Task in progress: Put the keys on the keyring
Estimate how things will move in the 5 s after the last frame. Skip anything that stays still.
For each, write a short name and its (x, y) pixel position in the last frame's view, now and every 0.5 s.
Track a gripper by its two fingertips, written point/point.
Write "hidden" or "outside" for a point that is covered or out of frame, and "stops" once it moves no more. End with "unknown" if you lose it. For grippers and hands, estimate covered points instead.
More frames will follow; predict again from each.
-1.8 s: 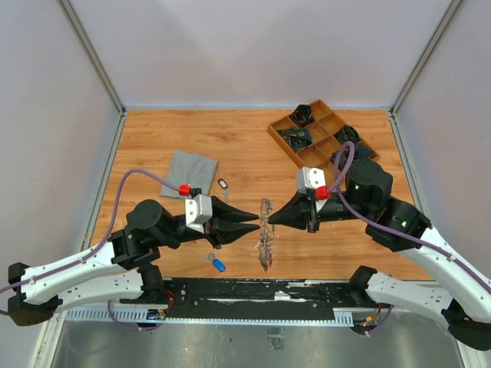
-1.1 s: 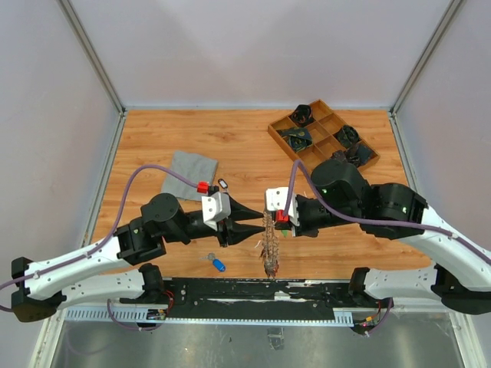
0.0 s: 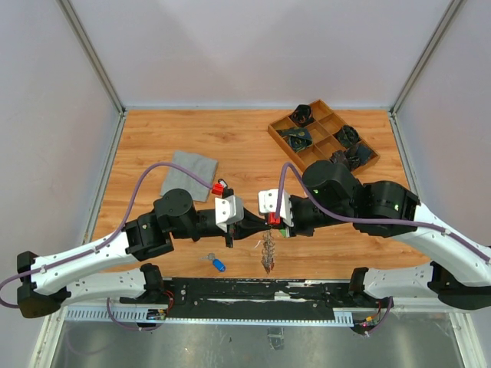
large metal keyring with tagged keys: (269, 241) (259, 237) (254, 227) (254, 223) (255, 225) (256, 225) (256, 225) (256, 225) (252, 225) (250, 225) (256, 226)
robot's left gripper: (271, 226)/(271, 226) (259, 221)/(259, 221) (250, 212)/(250, 212) (249, 209)/(249, 209) (251, 210)/(251, 210) stops
robot's right gripper: (272, 227)/(272, 226) (274, 215)/(275, 204) (266, 195)/(267, 187) (260, 198)/(261, 188) (263, 211)/(266, 200) (259, 211)/(260, 206) (259, 212)/(259, 209) (257, 213)/(257, 212) (259, 214)/(259, 214) (259, 214)/(260, 211) (263, 214)/(264, 202)

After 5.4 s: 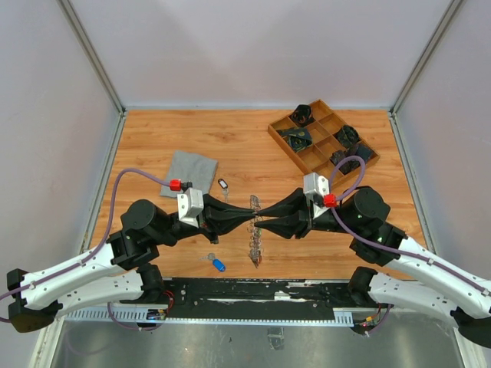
large metal keyring with tagged keys: (255, 230) (256, 230) (258, 231) (277, 234) (270, 242) (270, 238) (267, 234) (265, 230) (262, 227) (257, 225) (258, 228)
robot's left gripper: (255, 212)/(255, 212) (255, 213)/(255, 213) (255, 211)/(257, 219) (265, 213)/(266, 227) (270, 216)/(271, 229) (273, 221)/(273, 229) (272, 224)/(272, 226) (270, 221)/(270, 221) (259, 215)/(259, 215) (254, 212)/(254, 212) (254, 211)/(254, 211)
robot's right gripper: (255, 222)/(255, 213) (255, 217)/(255, 215) (259, 217)/(259, 217) (276, 222)/(276, 222) (278, 227)/(278, 227) (274, 226)/(274, 226) (273, 226)/(273, 225) (272, 227)/(271, 222) (270, 221)/(272, 208) (263, 214)/(267, 202) (262, 216)/(265, 207)

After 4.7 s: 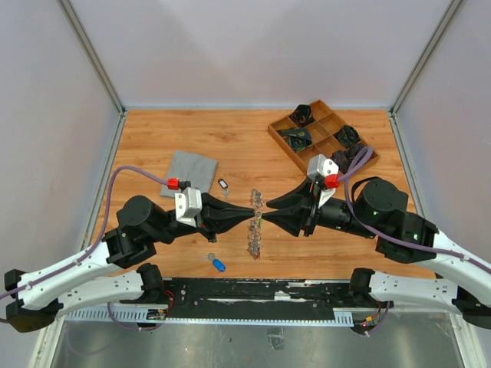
large metal keyring with tagged keys: (255, 224) (259, 232) (254, 226) (254, 229) (251, 227) (256, 230) (254, 228) (252, 229) (262, 231) (269, 232) (270, 234)
robot's left gripper: (254, 212)/(254, 212) (254, 211)/(254, 211) (253, 211)/(253, 211) (252, 210)/(252, 210) (252, 210)/(252, 210) (252, 212)/(252, 212) (252, 212)/(252, 212) (252, 212)/(252, 212) (252, 208)/(253, 220) (262, 207)/(264, 221) (268, 214)/(269, 225)
robot's right gripper: (262, 214)/(265, 204) (262, 215)/(264, 209) (261, 213)/(261, 212) (261, 211)/(261, 211) (265, 213)/(267, 207) (256, 218)/(257, 211) (257, 216)/(258, 211) (254, 216)/(255, 214) (260, 215)/(260, 214) (275, 220)/(275, 219) (279, 222)/(279, 221)

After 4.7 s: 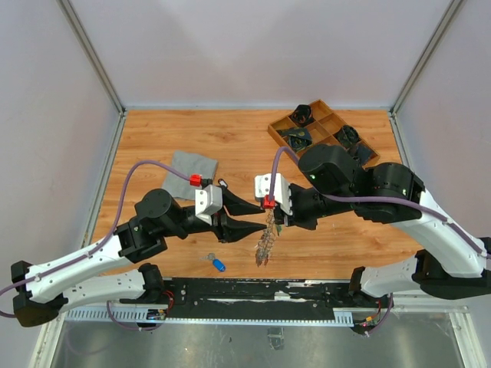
large metal keyring with tagged keys: (269, 233) (272, 234) (276, 237) (275, 239) (270, 235) (262, 227) (258, 221) (251, 225) (250, 223) (267, 231) (273, 236)
robot's left gripper: (265, 211)/(267, 224) (273, 217)/(273, 225) (273, 219)/(274, 224) (274, 221)/(274, 224) (273, 222)/(273, 222) (260, 210)/(260, 210) (258, 207)/(258, 207) (251, 210)/(251, 210) (249, 213)/(249, 213) (264, 216)/(264, 216) (266, 223)/(266, 223)
robot's right gripper: (276, 222)/(276, 221) (279, 223)/(279, 222) (278, 223)/(278, 222) (275, 225)/(275, 224) (275, 225)/(275, 222) (271, 206)/(275, 196) (266, 219)/(269, 209) (276, 217)/(287, 198) (271, 221)/(285, 200) (284, 220)/(291, 208) (276, 231)/(278, 221)

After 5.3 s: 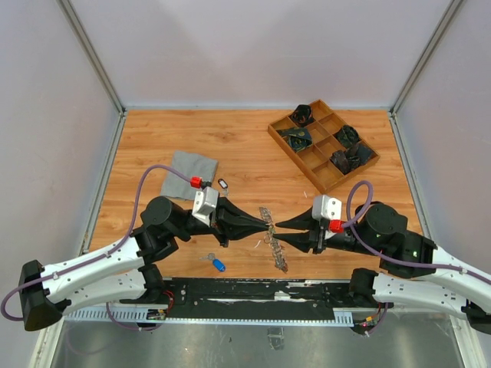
large metal keyring with tagged keys: (273, 238) (263, 241) (265, 245) (274, 240) (275, 241) (279, 239) (275, 238) (267, 240) (263, 240) (262, 241) (260, 244)
robot's right gripper: (272, 234)/(273, 226) (267, 237)/(268, 231) (268, 234)/(268, 233) (272, 231)/(272, 230) (283, 229)/(283, 228) (279, 229)/(279, 228) (278, 227)/(278, 226) (276, 225)/(277, 215) (272, 232)/(273, 224) (265, 238)/(266, 227) (263, 242)/(264, 231)

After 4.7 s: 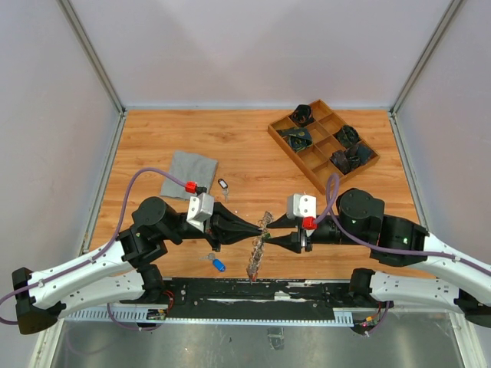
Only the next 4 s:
large metal keyring with tagged keys: (259, 245) (260, 244) (262, 240) (264, 238) (259, 220) (285, 203) (282, 217) (271, 232) (269, 234)
robot's left gripper: (261, 231)/(261, 231) (262, 231)/(262, 231) (262, 230)/(262, 230) (263, 224)/(263, 224) (259, 210)/(259, 210) (289, 192)/(289, 192) (274, 213)/(274, 213) (241, 207)/(253, 216) (198, 194)/(221, 199)
robot's right gripper: (265, 239)/(266, 227) (263, 239)/(263, 235) (267, 234)/(267, 233) (273, 238)/(276, 220) (286, 209)/(310, 183) (299, 210)/(326, 190) (297, 214)/(324, 194) (289, 223)/(314, 204) (291, 217)/(317, 204)

